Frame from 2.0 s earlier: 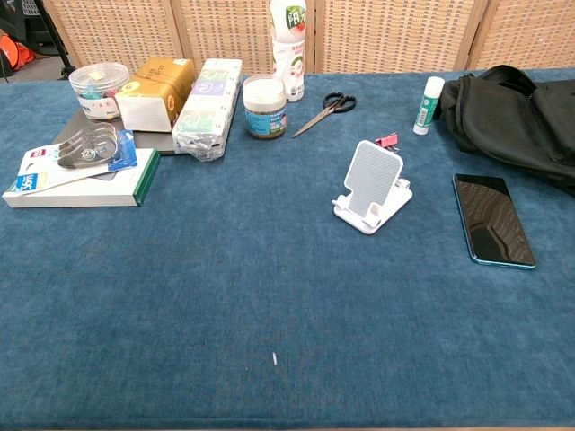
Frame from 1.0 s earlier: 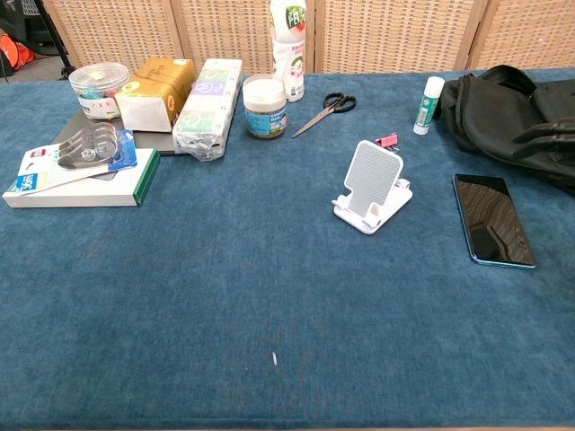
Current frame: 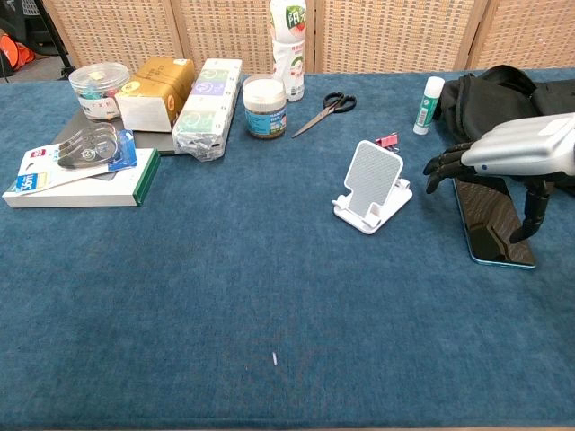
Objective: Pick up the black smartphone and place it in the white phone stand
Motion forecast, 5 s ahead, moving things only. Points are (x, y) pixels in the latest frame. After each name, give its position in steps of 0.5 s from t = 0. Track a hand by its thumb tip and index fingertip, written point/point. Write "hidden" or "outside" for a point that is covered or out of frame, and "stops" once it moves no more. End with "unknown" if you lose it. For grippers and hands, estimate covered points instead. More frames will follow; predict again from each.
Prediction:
black smartphone: (493, 220) (493, 220) (493, 220) (511, 226) (551, 244) (573, 279) (573, 295) (573, 295) (573, 295) (573, 299) (573, 278)
five-fingered robot hand: (512, 241)/(428, 192) (495, 242)/(417, 200) (494, 230)/(435, 205) (519, 221)/(470, 212) (560, 232)/(525, 227) (573, 232)/(535, 194) outside (573, 287)/(546, 229) (573, 300)/(544, 243) (573, 316)/(551, 270) (573, 297)/(550, 253)

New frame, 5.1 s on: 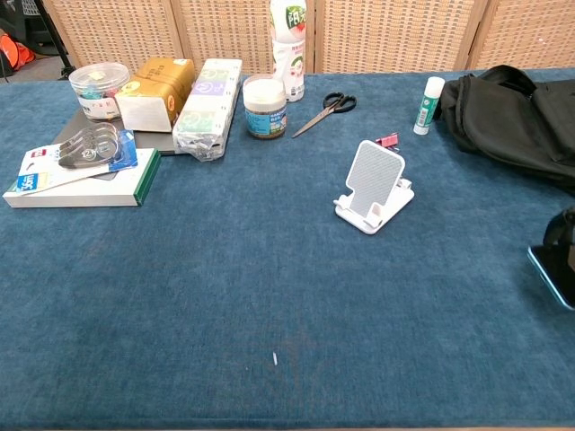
black smartphone: (573, 272) (530, 155) (445, 91) (406, 91) (384, 106) (386, 122) (384, 140) (381, 150) (381, 153) stops
five-fingered robot hand: (573, 292)/(549, 248) (546, 190)/(470, 145) (471, 119)/(386, 84) (427, 121)/(349, 88) (405, 142)/(341, 87) (409, 154)/(356, 94) (408, 167)/(356, 115) (406, 177)/(354, 128) (409, 178)/(354, 131) (414, 177)/(356, 134) (414, 175)/(338, 136)

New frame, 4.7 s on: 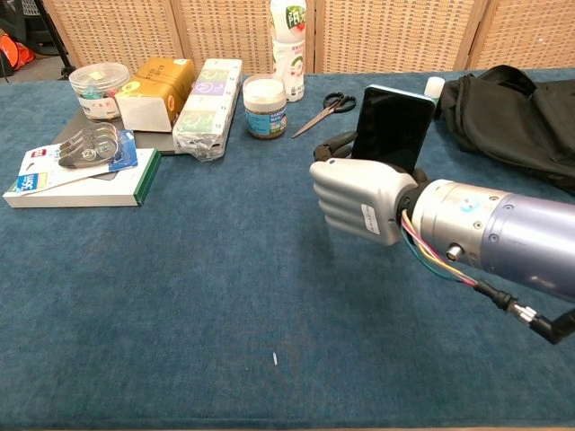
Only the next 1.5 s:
five-fingered robot hand: (416, 177)/(357, 136) (412, 174)/(325, 136) (419, 170)/(326, 134) (431, 144)/(335, 107)

